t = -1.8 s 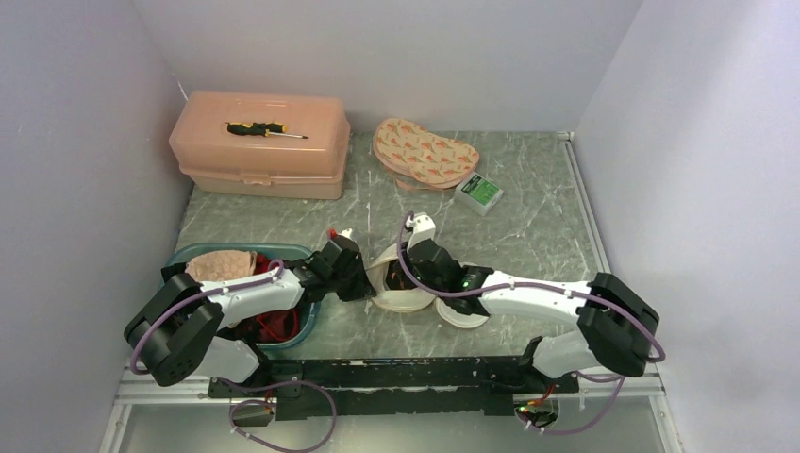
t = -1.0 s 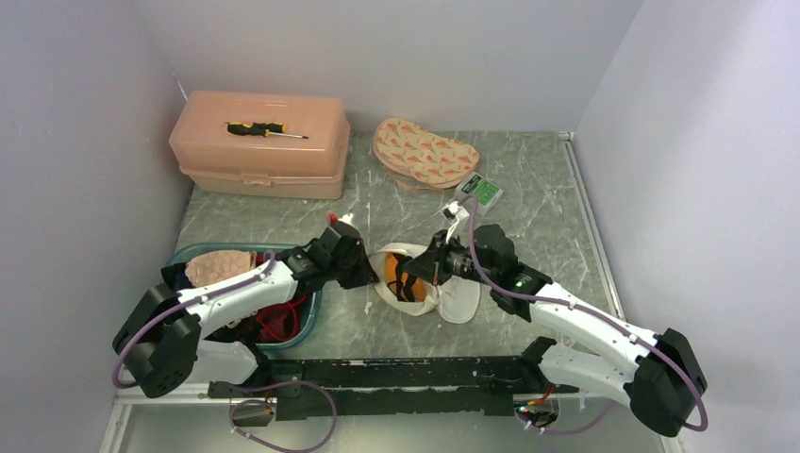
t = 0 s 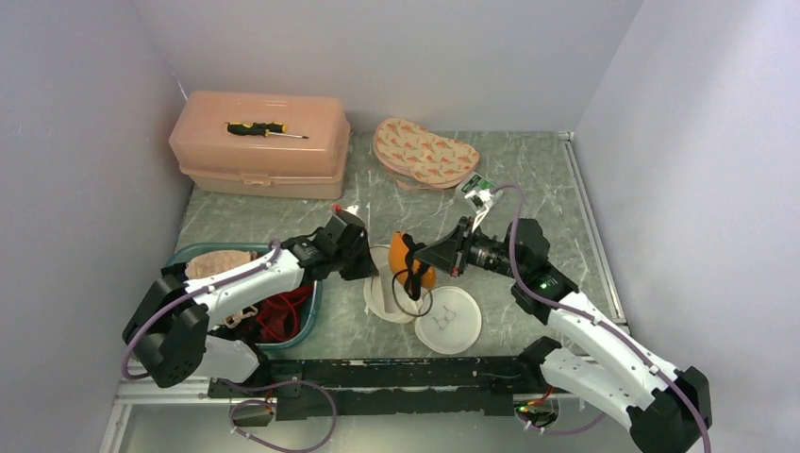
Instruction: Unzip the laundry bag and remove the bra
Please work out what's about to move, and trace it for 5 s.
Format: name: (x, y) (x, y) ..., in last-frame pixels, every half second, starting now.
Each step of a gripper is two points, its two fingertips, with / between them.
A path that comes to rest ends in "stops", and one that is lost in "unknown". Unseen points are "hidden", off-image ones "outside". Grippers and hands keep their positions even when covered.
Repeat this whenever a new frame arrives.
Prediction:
orange bra with black straps: (411, 265) (435, 232) (451, 227) (442, 230) (440, 232) (438, 237) (440, 244) (356, 233) (271, 252) (251, 254) (251, 271)
robot's left gripper: (377, 272)/(377, 272) (366, 266)/(385, 262) (343, 238)/(374, 236) (400, 226)/(429, 249) (421, 216)/(451, 243) (427, 218)/(453, 240) (431, 229)/(432, 229) (345, 227)/(346, 227) (257, 267)/(258, 266) (236, 263)/(237, 262) (241, 287)/(243, 284)
robot's right gripper: (415, 253)/(415, 253) (445, 222)/(445, 222) (460, 211)/(460, 211) (454, 208)/(454, 208) (447, 209)/(448, 209) (443, 209)/(443, 209) (434, 205)/(442, 211) (428, 207)/(451, 210) (418, 247)/(439, 251) (420, 245)/(439, 246) (421, 252)/(441, 252)

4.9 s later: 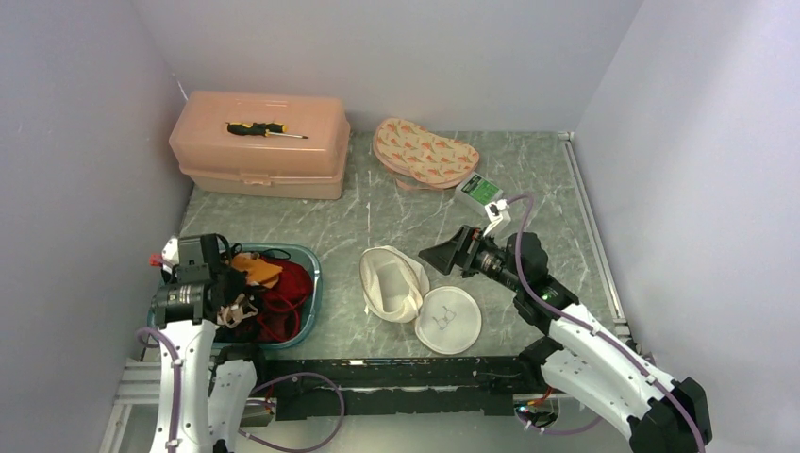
white mesh laundry bag: (421, 300) (421, 300) (421, 300) (421, 300) (421, 300) (421, 300) (421, 300) (415, 279) (407, 251) (427, 282) (424, 290)
orange bra with black straps: (252, 270) (243, 274) (236, 277) stops
robot's left gripper: (241, 283)/(241, 282) (219, 313)/(234, 274) (235, 253)/(235, 253) (267, 272)/(267, 272) (262, 273)/(269, 261) (324, 233)/(353, 223) (340, 264)/(369, 261) (363, 276)/(372, 275) (374, 259)/(374, 259) (366, 292)/(366, 292) (358, 284)/(358, 284)
robot's right gripper: (421, 252)/(440, 252) (420, 253)/(440, 253) (420, 255)/(439, 254) (421, 257)/(441, 257) (430, 263)/(453, 263) (431, 268)/(456, 266) (411, 288)/(433, 284) (417, 286)/(419, 286) (436, 233)/(436, 233) (439, 259)/(447, 257) (459, 270)/(484, 274)

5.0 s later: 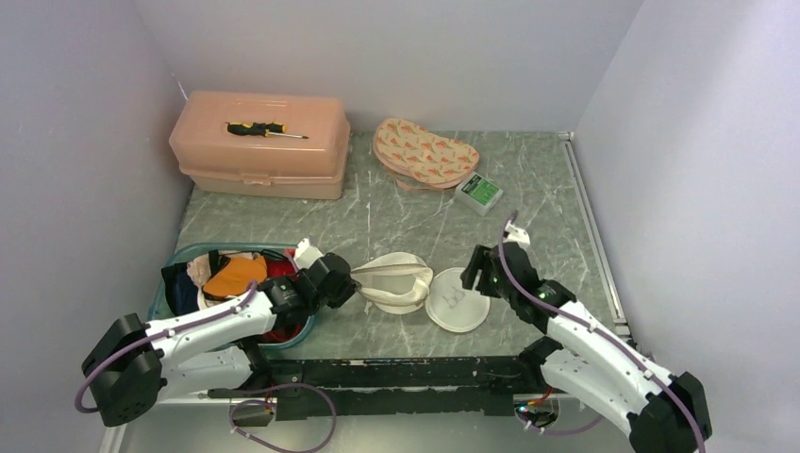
white mesh laundry bag: (424, 290) (424, 290) (419, 283) (430, 261) (443, 245) (458, 258) (462, 262) (460, 261) (457, 257) (447, 250) (439, 243)
robot's left gripper: (358, 284)/(358, 284) (359, 286)/(359, 286) (358, 286)/(358, 286) (364, 267)/(364, 267) (379, 232)/(397, 229) (371, 268)/(400, 267) (410, 267)/(434, 275) (417, 272)/(418, 272) (433, 216)/(433, 216) (412, 239)/(412, 239) (395, 246)/(395, 246)
robot's right gripper: (463, 274)/(486, 280) (480, 292)/(494, 304) (480, 294)/(481, 294) (487, 245)/(487, 245) (490, 207)/(490, 207) (486, 234)/(486, 234) (487, 235)/(487, 235) (488, 236)/(488, 236) (506, 209)/(506, 209) (496, 209)/(496, 209) (494, 211)/(494, 211)

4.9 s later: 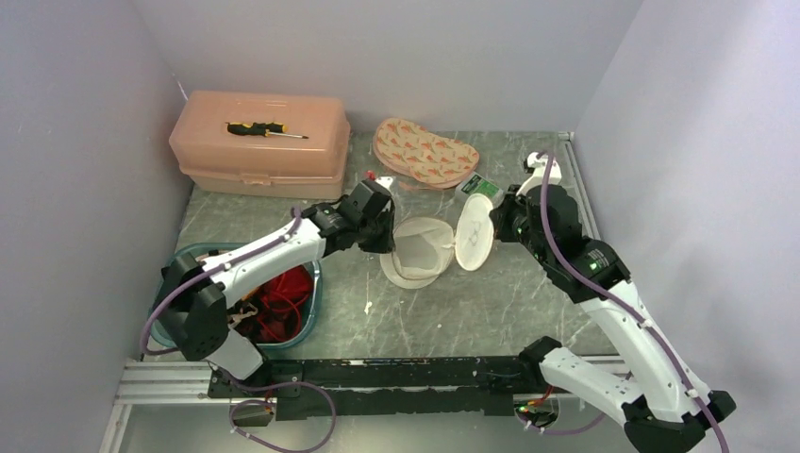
white mesh laundry bag: (439, 244) (444, 239) (443, 224) (458, 236) (455, 246) (451, 251) (444, 254) (439, 257) stops
robot's left gripper: (395, 247)/(395, 247) (399, 246)/(399, 246) (403, 213)/(403, 213) (403, 250)/(403, 250) (408, 248)/(408, 248) (391, 250)/(413, 248) (379, 247)/(399, 245) (347, 274)/(364, 267) (342, 277)/(359, 269) (343, 278)/(360, 271) (369, 261)/(390, 253)
robot's right gripper: (493, 212)/(493, 212) (494, 213)/(494, 213) (510, 191)/(510, 191) (516, 202)/(516, 202) (506, 210)/(506, 210) (501, 214)/(501, 214) (460, 217)/(460, 217) (434, 230)/(434, 230) (410, 237)/(410, 237) (390, 247)/(406, 242) (454, 222)/(475, 224)

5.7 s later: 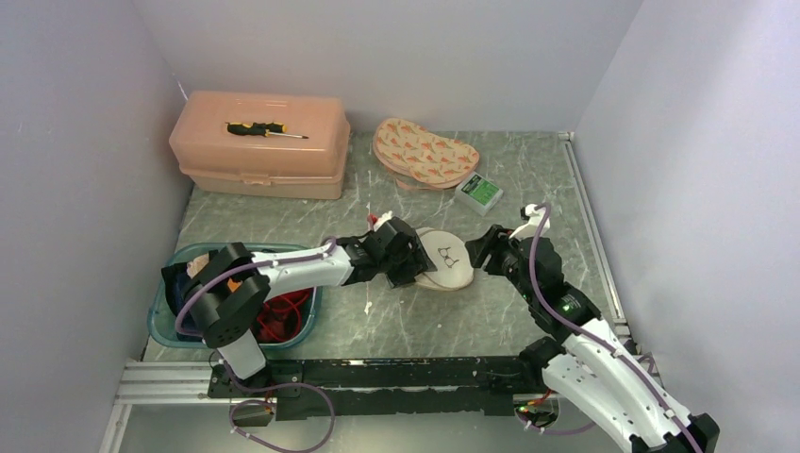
white mesh laundry bag: (441, 259) (438, 259) (433, 258) (421, 257) (411, 256) (407, 254) stops
robot's left gripper: (415, 279)/(435, 268) (425, 267)/(426, 266) (431, 256)/(431, 256) (403, 263)/(403, 263) (394, 259)/(394, 259) (383, 267)/(383, 267) (380, 264)/(380, 264) (373, 260)/(381, 258) (385, 256)/(385, 256) (381, 253)/(381, 253) (374, 249)/(392, 246)
robot's right gripper: (468, 242)/(488, 245) (471, 241)/(490, 243) (472, 240)/(491, 243) (464, 246)/(482, 248) (444, 253)/(455, 254) (419, 251)/(422, 251) (419, 259)/(421, 259) (419, 257)/(421, 258) (419, 257)/(421, 258) (418, 257)/(421, 258) (418, 247)/(427, 249)

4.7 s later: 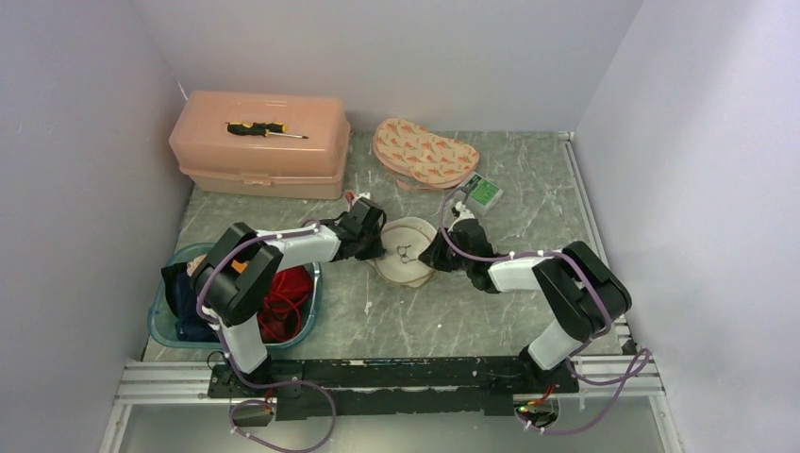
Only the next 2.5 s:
white mesh laundry bag: (404, 253) (402, 253) (401, 253) (400, 250) (402, 237) (402, 237)
robot's left gripper: (381, 252)/(381, 252) (370, 236)/(394, 231) (328, 239)/(355, 234) (313, 256)/(340, 251) (306, 251)/(333, 247) (289, 230)/(322, 227)
robot's right gripper: (419, 257)/(422, 257) (415, 230)/(429, 231) (406, 250)/(420, 248) (405, 255)/(418, 254) (405, 234)/(420, 235) (435, 207)/(467, 201)

